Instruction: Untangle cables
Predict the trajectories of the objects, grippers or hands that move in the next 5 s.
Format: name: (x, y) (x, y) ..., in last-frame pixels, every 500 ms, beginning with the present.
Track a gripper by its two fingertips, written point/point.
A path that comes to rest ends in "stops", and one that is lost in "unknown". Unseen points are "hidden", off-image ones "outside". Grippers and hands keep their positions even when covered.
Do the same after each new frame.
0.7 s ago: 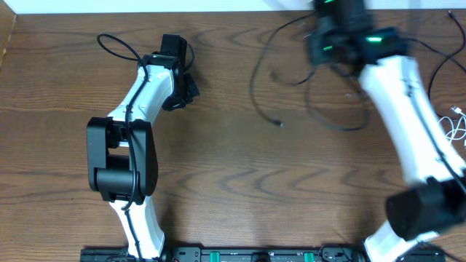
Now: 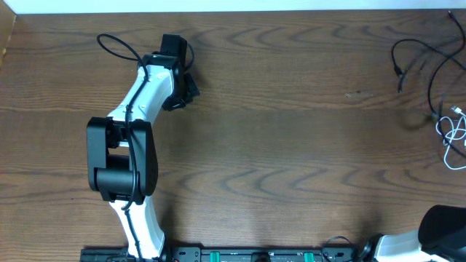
long black cable: (451, 116) (439, 132) (431, 141) stops
robot's left gripper: (183, 101)/(184, 100) (183, 101)/(184, 100) (182, 96)/(183, 96) (159, 71)/(183, 63) (153, 75)/(188, 63) stops
robot's right gripper: outside outside (444, 64)/outside (412, 68)/(454, 72) (407, 76)/(449, 80) (399, 82)/(442, 82) (392, 104)/(434, 106) (395, 96)/(438, 96) (376, 92)/(427, 75) (356, 117)/(405, 103) (344, 141)/(388, 131)

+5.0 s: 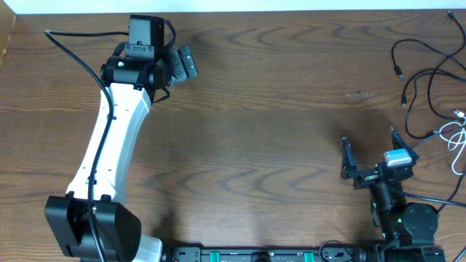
robot's left gripper: (153, 75)/(189, 63) (153, 75)/(189, 63) (153, 75)/(189, 63) (153, 76)/(188, 64) (139, 69)/(177, 57) (110, 112)/(150, 100) (117, 146)/(154, 136) (121, 154)/(157, 144) stops
robot's right gripper: (344, 141)/(388, 131) (338, 150)/(379, 142) stops

